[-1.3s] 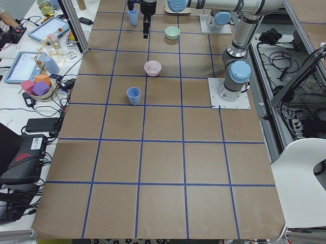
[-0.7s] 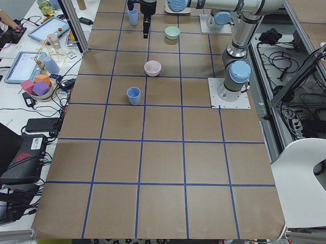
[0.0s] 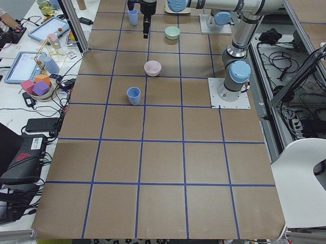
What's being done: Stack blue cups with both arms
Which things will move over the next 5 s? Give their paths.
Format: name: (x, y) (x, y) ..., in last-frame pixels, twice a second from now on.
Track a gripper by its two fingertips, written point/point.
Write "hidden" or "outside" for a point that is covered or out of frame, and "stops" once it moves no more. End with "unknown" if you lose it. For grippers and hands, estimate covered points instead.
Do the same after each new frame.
blue cup: (134, 96) (134, 96) (134, 96) (134, 96) (134, 96) (133, 92) (128, 78) (124, 64) (124, 54) (130, 49) (136, 45)
right gripper: (146, 39)/(146, 36) (144, 38)/(144, 36) (135, 54)/(134, 51) (122, 81)/(119, 78) (129, 90)/(127, 87) (132, 91)/(131, 88) (128, 76)/(127, 73) (125, 61)/(123, 59) (125, 50)/(124, 48) (130, 46)/(130, 44) (136, 42)/(137, 39)

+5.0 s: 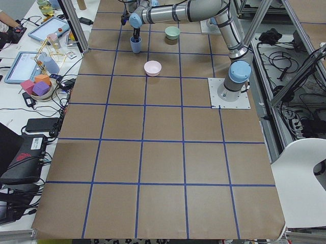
blue cup: hidden hidden (135, 10) (135, 19) (134, 27) (133, 32) (134, 33) (135, 34) (135, 39) stops
right gripper: (136, 42)/(137, 40) (140, 34)/(139, 30) (144, 29)/(141, 25) (148, 37)/(147, 33) (151, 43)/(151, 40) stops
left gripper: outside outside (136, 6)/(136, 4) (135, 15)/(136, 13) (134, 22)/(135, 20) (132, 27)/(134, 25) (133, 28)/(135, 26) (133, 29)/(136, 27) (133, 32)/(138, 27) outside outside

